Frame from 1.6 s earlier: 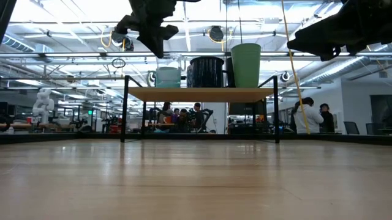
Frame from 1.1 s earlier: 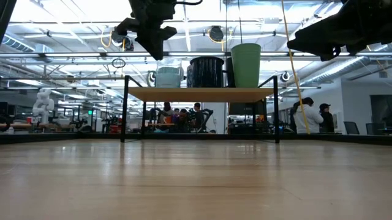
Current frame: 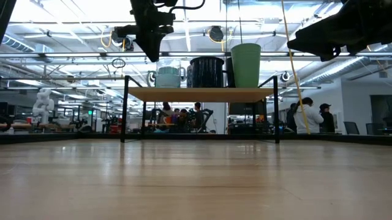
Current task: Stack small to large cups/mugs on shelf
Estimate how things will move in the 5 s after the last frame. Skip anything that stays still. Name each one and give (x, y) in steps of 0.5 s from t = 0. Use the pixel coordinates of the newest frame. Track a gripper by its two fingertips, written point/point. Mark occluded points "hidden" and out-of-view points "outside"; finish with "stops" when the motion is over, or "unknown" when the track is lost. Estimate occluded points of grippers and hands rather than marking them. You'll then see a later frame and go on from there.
robot's left gripper: (157, 62)/(154, 62) (155, 33)/(153, 33) outside (145, 0)/(145, 0) (143, 0)/outside (135, 7)/(135, 6) (126, 10)/(125, 10) (119, 34)/(119, 34) (115, 46)/(115, 46) (113, 49)/(112, 49) (109, 49)/(109, 49)
robot's right gripper: (293, 40)/(286, 49) (292, 29)/(285, 40) outside/(288, 1) outside outside (285, 4)/(285, 4) (288, 26)/(288, 26) (295, 41)/(295, 41) (303, 51)/(303, 51) (306, 50)/(306, 50) (312, 48)/(312, 48)

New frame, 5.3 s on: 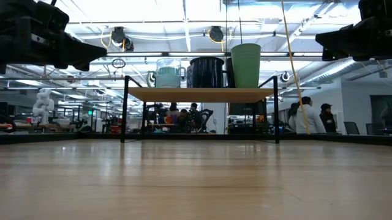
robot's left gripper: (106, 50)/(106, 50) (103, 51)/(103, 51) (103, 52)/(103, 51) (103, 52)/(103, 52) (96, 49)/(96, 49) (90, 48)/(89, 48) stops
robot's right gripper: (315, 46)/(315, 46) (317, 49)/(317, 49) (315, 50)/(315, 50) (308, 57)/(308, 57) stops

